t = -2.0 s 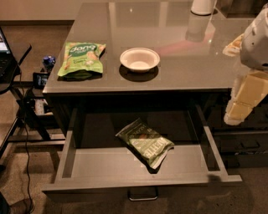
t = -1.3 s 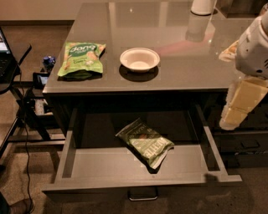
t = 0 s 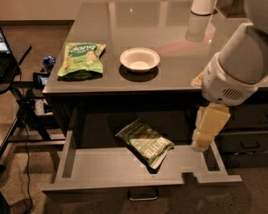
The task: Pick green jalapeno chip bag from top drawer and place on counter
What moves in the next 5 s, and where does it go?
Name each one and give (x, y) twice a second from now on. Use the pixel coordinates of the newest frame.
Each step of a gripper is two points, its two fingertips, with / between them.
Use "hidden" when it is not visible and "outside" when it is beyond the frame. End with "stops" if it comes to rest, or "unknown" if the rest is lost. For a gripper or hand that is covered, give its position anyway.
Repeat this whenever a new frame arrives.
robot gripper: (198, 148)/(193, 84) (175, 153)/(179, 95) (166, 157)/(173, 102) (159, 161)/(167, 108) (147, 164)/(157, 115) (131, 159)/(148, 116) (126, 158)/(145, 117) (126, 160)/(147, 122) (125, 160)/(149, 125) (127, 160)/(149, 126) (129, 159)/(150, 128)

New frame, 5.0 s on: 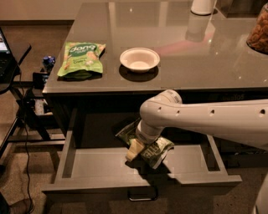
green jalapeno chip bag: (145, 142) (144, 143) (143, 143) (143, 143) (142, 144) (143, 144) (153, 140) (161, 133) (172, 127) (183, 122) (192, 116)
robot gripper: (129, 159)/(150, 128) (130, 160)/(150, 131) (131, 157)/(148, 133) (131, 155)/(146, 136) (132, 154)/(145, 136) (136, 151)/(144, 140) (148, 143)/(152, 137) (155, 136)/(159, 129) (165, 130)/(169, 124) (175, 125)/(179, 119) (183, 120)/(188, 114)

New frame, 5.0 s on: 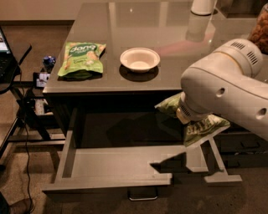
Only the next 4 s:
green jalapeno chip bag: (192, 116) (190, 104) (191, 96) (194, 89) (197, 76) (197, 70) stops
robot gripper: (183, 120)/(188, 114) (181, 108)/(186, 102) (182, 99)/(187, 93) (185, 92)/(190, 86) (189, 79)/(193, 72) (189, 72)/(193, 66) (189, 70)/(194, 64) (187, 72)/(195, 61) (185, 74)/(197, 59)

